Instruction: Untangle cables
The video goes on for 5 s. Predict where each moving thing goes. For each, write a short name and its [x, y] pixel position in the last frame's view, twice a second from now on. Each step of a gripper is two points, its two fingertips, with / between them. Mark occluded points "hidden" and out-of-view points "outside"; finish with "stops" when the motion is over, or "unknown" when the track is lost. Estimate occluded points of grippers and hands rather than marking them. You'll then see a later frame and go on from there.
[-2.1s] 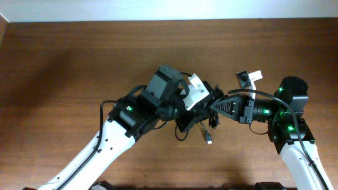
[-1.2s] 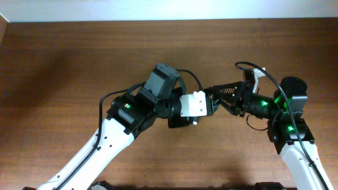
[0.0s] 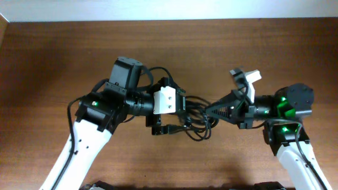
thick black cable: [200, 117] [190, 122] [182, 101] [194, 103] [198, 105] [202, 106] [206, 108] [210, 110] [211, 112] [211, 112] [212, 116]
thin black cable with gold plug: [199, 118] [192, 120] [185, 97] [199, 98] [203, 97] [205, 99] [204, 101] [206, 104] [208, 107] stops
coiled black cable with black plugs: [199, 119] [190, 122] [182, 101] [196, 102] [200, 101] [203, 103] [204, 105] [207, 107] [209, 109] [209, 109] [211, 111]
robot's left gripper: [185, 93]/[185, 127] [185, 110]/[185, 112] [181, 81]/[182, 81] [200, 88]/[201, 88] [214, 103]/[214, 103] [193, 82]/[193, 82] [179, 82]/[185, 86] [191, 93]/[205, 115] [188, 88]/[209, 104] [191, 93]/[211, 108] [174, 89]/[196, 103]
robot's right gripper: [207, 110]/[207, 110] [207, 121]/[200, 105] [214, 84]/[214, 101] [217, 85]/[216, 92] [220, 84]/[219, 86] [218, 87]/[218, 87] [216, 87]/[216, 88] [219, 91]/[219, 91] [219, 94]/[219, 95] [219, 95]/[219, 95] [215, 95]/[215, 95]

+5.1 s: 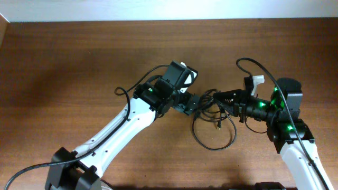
thin black cable with gold plug: [210, 109] [210, 110] [210, 111] [210, 111] [210, 111] [210, 111] [209, 112] [209, 112] [206, 111] stops
robot's left gripper: [172, 88]/[194, 101] [188, 100]/[204, 119] [189, 100]/[204, 120] [188, 102]/[203, 121] [184, 102]/[198, 119] [183, 99]/[197, 118] [191, 100]/[200, 123] [193, 91]/[200, 116] [196, 114]/[196, 114] [196, 102]/[196, 102] [197, 98]/[202, 112]
robot's right gripper: [214, 96]/[214, 96] [214, 97]/[214, 97] [214, 96]/[214, 96] [214, 96]/[214, 96] [215, 96]/[215, 96] [215, 95]/[215, 95] [214, 93]/[214, 93] [213, 94]/[213, 94] [215, 91]/[215, 91] [212, 98]/[217, 106] [214, 103]/[214, 103]

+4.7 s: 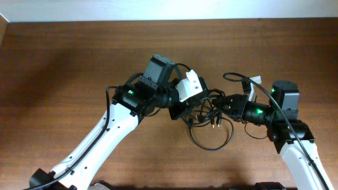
thick black cable: [208, 116] [210, 116] [209, 115] [213, 113] [217, 111] [208, 111] [211, 102] [239, 75] [252, 64] [240, 83] [233, 83]
thin black cable with gold plug: [205, 110] [206, 110] [204, 113] [207, 112] [209, 112] [202, 111] [206, 112] [238, 109] [236, 112] [241, 114] [241, 116]
coiled black cable with black plugs: [206, 113] [208, 113] [206, 116] [208, 116] [209, 116] [201, 116] [202, 116] [232, 109] [227, 109] [230, 118] [222, 126]
robot's left gripper: [200, 103]/[200, 103] [193, 96]/[203, 121] [165, 84]/[183, 105] [170, 95]/[188, 115] [170, 110]/[186, 129] [139, 95]/[164, 97] stops
robot's right gripper: [213, 102]/[215, 104] [214, 103]/[214, 103] [210, 108]/[210, 108] [227, 88]/[234, 102] [231, 118]/[249, 135] [205, 120]/[226, 116] [214, 115]/[214, 115] [253, 48]/[253, 48] [308, 20]/[308, 20] [310, 50]/[310, 50] [237, 73]/[237, 73]

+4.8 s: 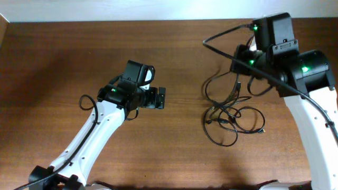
thick black cable: [228, 89] [241, 74] [245, 71] [235, 77] [244, 75] hidden hidden [333, 110] [333, 110] hidden [332, 108]
thin black cable with gold plug: [242, 116] [241, 116] [240, 116] [240, 116] [240, 116] [240, 116] [240, 116] [240, 116] [240, 116] [240, 116] [247, 99]
robot's right gripper: [238, 60]/[239, 60] [234, 47]/[234, 47] [283, 33]/[284, 33] [245, 41]/[245, 41] [273, 16]/[273, 17] outside outside outside [289, 58]/[313, 71] [239, 90]/[257, 103] [238, 100]/[238, 100]

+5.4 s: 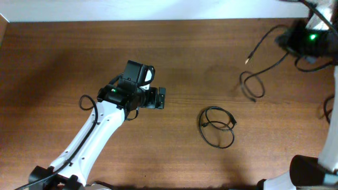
thick black cable: [332, 110] [332, 108] [331, 104] hidden hidden [330, 102] stops
thin black cable with gold plug: [261, 65] [318, 73] [323, 79] [313, 76] stops
coiled black cable with black plugs: [217, 127] [217, 127] [217, 127] [217, 127] [217, 127] [217, 127] [214, 128] [226, 71] [262, 59] [291, 50] [289, 54]
robot's right gripper: [276, 39]/[276, 39] outside [333, 58]/outside [297, 25]/[326, 32] [231, 80]/[251, 81] [215, 119]/[232, 119] [220, 133]/[220, 133] [232, 49]/[232, 49] outside [294, 39]/[295, 39] [280, 38]/[305, 43]

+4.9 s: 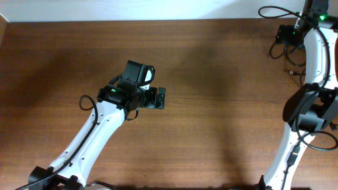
robot's left gripper: [139, 95]/[164, 97] [139, 95]/[164, 97] [139, 95]/[164, 97] [139, 95]/[164, 97] [132, 107]/[156, 113] [112, 110]/[138, 114] [105, 109]/[132, 115] [94, 108]/[122, 110] [93, 115]/[122, 116] stops
robot's right gripper: [280, 40]/[305, 45] [258, 32]/[281, 39] [247, 33]/[270, 39] [247, 33]/[270, 39] [247, 33]/[270, 39] [247, 33]/[270, 39] [247, 33]/[270, 39] [247, 33]/[270, 39] [247, 33]/[270, 39] [247, 33]/[270, 39] [254, 27]/[279, 32]

